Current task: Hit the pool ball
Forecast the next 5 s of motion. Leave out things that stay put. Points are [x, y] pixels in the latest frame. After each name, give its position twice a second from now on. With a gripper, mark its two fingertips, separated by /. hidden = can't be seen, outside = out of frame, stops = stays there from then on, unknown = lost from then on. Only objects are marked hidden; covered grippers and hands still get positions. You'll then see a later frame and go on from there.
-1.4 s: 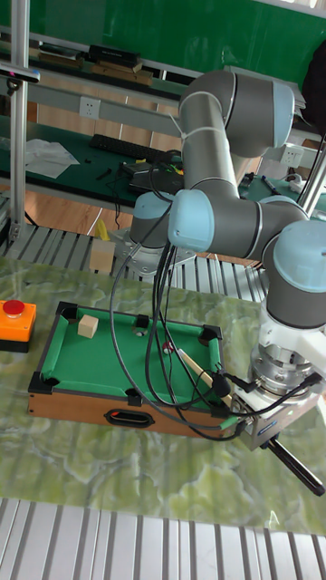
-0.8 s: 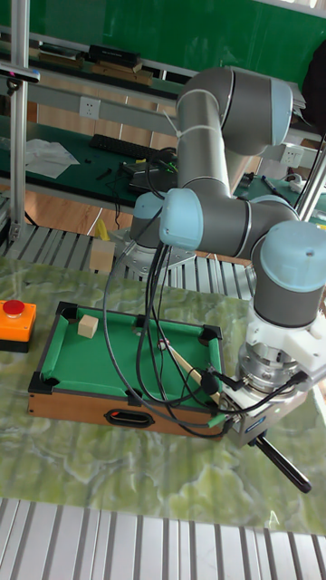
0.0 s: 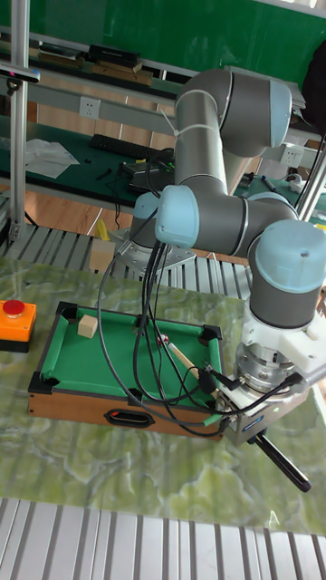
wooden cue stick with black handle: [235, 413] [247, 430] [259, 446] [262, 454] [260, 455] [260, 452] [260, 449] [259, 445] [256, 439] [249, 428] [241, 416]
robot gripper: [251, 442]/[261, 435] [264, 460]/[275, 453] [277, 478]/[289, 471] [279, 486]/[291, 479] [275, 486]/[288, 479] [275, 483]/[287, 476] [274, 481]/[287, 473] [273, 477]/[286, 470] [270, 471]/[283, 464] [262, 459]/[275, 451] [253, 444]/[265, 437]

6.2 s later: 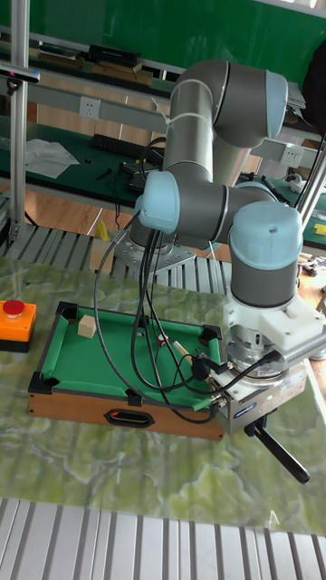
wooden cue stick with black handle: [238, 409] [241, 409] [243, 409] [246, 405] [251, 400] [257, 398] [260, 397] [252, 398] stops
robot gripper: [250, 435]/[261, 428] [253, 434]/[264, 427] [255, 434]/[266, 426] [260, 430]/[271, 422] [269, 424]/[277, 415] [276, 421]/[283, 411] [279, 419]/[286, 409] [270, 421]/[277, 411] [268, 420]/[275, 411] [268, 419]/[275, 410] [271, 419]/[278, 410]

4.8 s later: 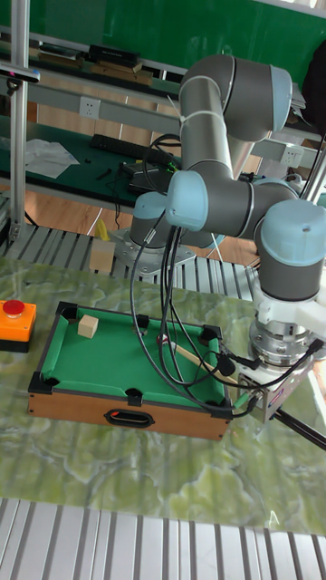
wooden cue stick with black handle: [250, 396] [255, 397] [254, 393] [255, 393] [260, 394] [264, 395] [266, 392] [264, 392] [256, 388] [260, 390] [264, 391]
robot gripper: [268, 419]/[276, 410] [274, 420]/[281, 411] [272, 417]/[279, 407] [274, 415]/[281, 406] [280, 415]/[286, 405] [285, 415]/[290, 404] [284, 411]/[290, 401] [283, 412]/[288, 402] [274, 408]/[280, 399] [278, 410]/[284, 400] [283, 412]/[289, 403]

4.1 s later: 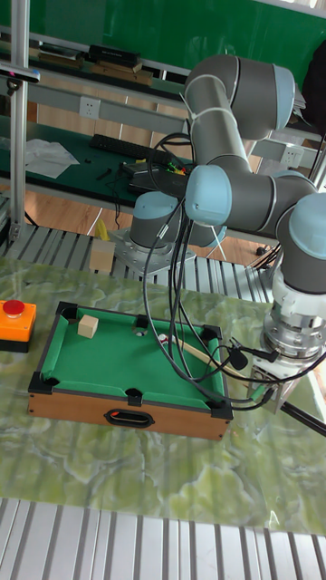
wooden cue stick with black handle: [256, 388] [261, 390] [265, 391] [272, 395] [273, 395] [269, 390] [265, 385] [263, 385] [260, 386] [258, 387] [256, 381]
robot gripper: [274, 408]/[280, 399] [279, 411]/[285, 401] [284, 413]/[290, 403] [290, 417]/[298, 408] [291, 417]/[299, 408] [287, 412]/[295, 403] [283, 408]/[290, 398] [282, 407]/[288, 398] [281, 407]/[287, 398] [279, 408]/[285, 399] [276, 402]/[283, 393]

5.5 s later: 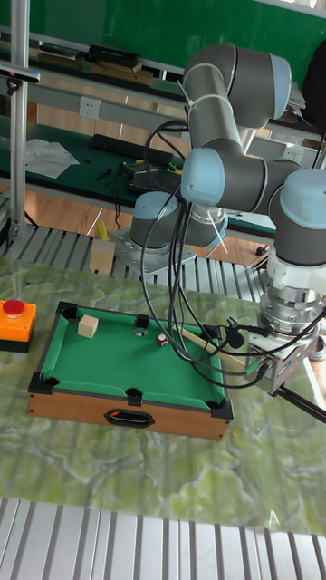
red and white pool ball: [162, 340] [162, 340] [162, 340] [162, 340] [162, 340] [162, 340] [162, 340] [162, 340] [155, 335] [151, 333] [151, 333]
wooden cue stick with black handle: [255, 374] [258, 383] [262, 394] [261, 392] [259, 388] [262, 388] [260, 388] [256, 389] [239, 379] [229, 377] [230, 389]
robot gripper: [274, 396]/[281, 387] [277, 405]/[284, 395] [281, 416]/[288, 406] [280, 414]/[286, 404] [277, 409]/[283, 400] [280, 409]/[286, 400] [279, 410]/[285, 401] [275, 410]/[282, 401] [258, 403]/[265, 394] [247, 403]/[255, 395] [247, 414]/[256, 406]

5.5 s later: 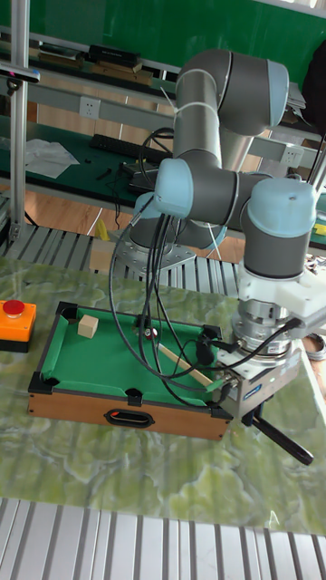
red and white pool ball: [151, 333] [152, 333] [153, 332] [153, 332] [153, 332] [153, 332] [153, 332] [153, 332] [153, 332] [147, 331] [141, 331]
wooden cue stick with black handle: [231, 400] [230, 396] [229, 391] [230, 390] [231, 389] [232, 389] [234, 388] [236, 388] [238, 387] [231, 388] [225, 389]
robot gripper: [247, 425]/[257, 416] [245, 420]/[255, 413] [242, 415]/[252, 408] [243, 414]/[253, 406] [246, 413]/[256, 405] [249, 412]/[258, 404] [250, 411]/[260, 403] [252, 410]/[261, 402] [254, 410]/[263, 402] [248, 413]/[257, 405] [241, 417]/[251, 409]

